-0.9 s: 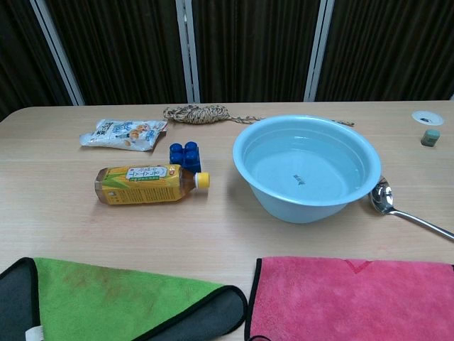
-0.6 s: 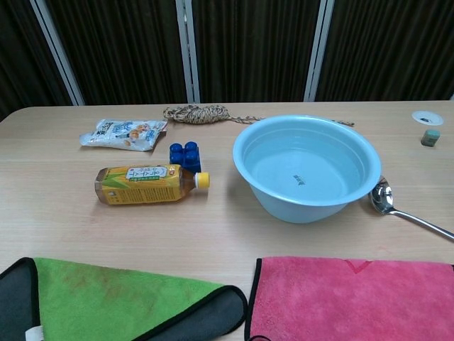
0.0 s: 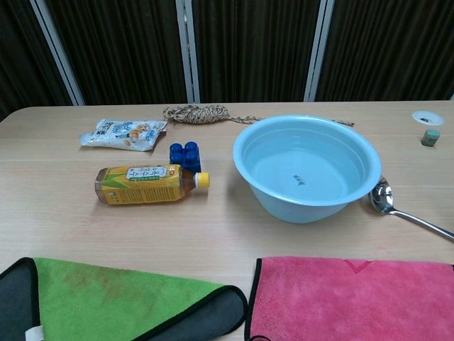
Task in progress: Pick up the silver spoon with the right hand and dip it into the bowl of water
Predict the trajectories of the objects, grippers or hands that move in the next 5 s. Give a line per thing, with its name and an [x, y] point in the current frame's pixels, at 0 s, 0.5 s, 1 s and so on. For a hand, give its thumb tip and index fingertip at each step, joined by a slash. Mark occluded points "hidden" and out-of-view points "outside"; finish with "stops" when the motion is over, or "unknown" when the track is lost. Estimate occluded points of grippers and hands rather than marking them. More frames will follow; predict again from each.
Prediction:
silver spoon: [417, 220] [417, 220] [417, 220] [417, 220] [417, 220] [417, 220] [417, 220] [417, 220] [418, 220] [422, 229] [426, 227]
right robot hand: outside [453, 259]/[443, 235] [444, 242]/[431, 216] [446, 233]/[435, 208] [448, 236]/[437, 210] [452, 239]/[441, 213] [453, 242]/[445, 217] [453, 244]/[446, 223] [453, 244]/[450, 232] [453, 241]/[453, 231] [453, 235]/[453, 226]

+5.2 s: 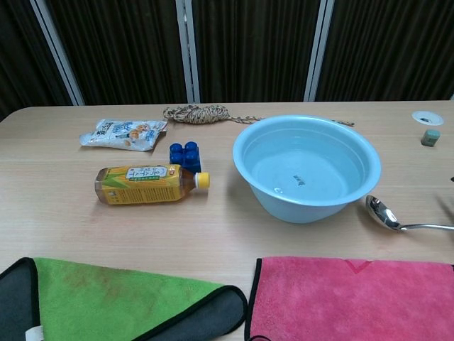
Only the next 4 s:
silver spoon: [427, 224] [438, 208] [451, 179] [453, 160] [436, 157] [383, 173] [344, 175] [325, 176] [313, 176]
right robot hand: [453, 233]/[453, 223] outside outside outside outside [438, 157]/[438, 150] [388, 162]/[388, 157] [361, 165]/[361, 159] [348, 170]/[349, 165]

